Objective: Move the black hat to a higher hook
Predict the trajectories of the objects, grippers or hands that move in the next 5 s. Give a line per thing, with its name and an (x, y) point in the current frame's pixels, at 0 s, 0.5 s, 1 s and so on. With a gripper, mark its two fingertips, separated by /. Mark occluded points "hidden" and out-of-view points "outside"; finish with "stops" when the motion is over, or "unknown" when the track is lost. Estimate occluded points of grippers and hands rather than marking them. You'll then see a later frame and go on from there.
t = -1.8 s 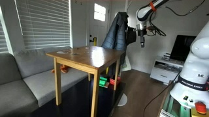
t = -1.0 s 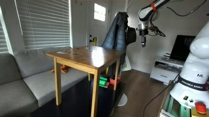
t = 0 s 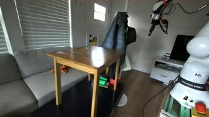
black hat: (131, 35) (131, 35) (131, 35) (131, 35) (131, 35) (131, 35) (131, 35) (132, 35) (136, 30) (143, 22) (146, 16)
gripper: (150, 34)/(149, 36) (146, 30)/(144, 31) (144, 31)/(141, 32) (143, 30)/(140, 31) (141, 30)/(137, 31) (139, 31)/(135, 31) (135, 32)/(134, 32) (135, 32)/(134, 32) (140, 27)/(140, 28) (148, 19)/(148, 19) (152, 9)/(151, 9)

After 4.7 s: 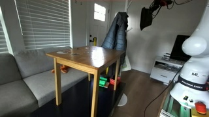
black hat: (146, 18) (145, 14) (145, 10) (143, 8) (139, 7) (135, 7) (133, 8) (132, 9) (132, 10) (130, 11) (130, 11)
gripper: (151, 14)/(150, 14) (151, 5)/(151, 5) (150, 3)/(149, 3) (149, 3)/(149, 3) (144, 0)/(143, 0) (139, 1)/(138, 1) (137, 2)/(136, 2) (136, 5)/(136, 5) (138, 4)/(135, 6) (141, 0)/(135, 3) outside/(139, 0)

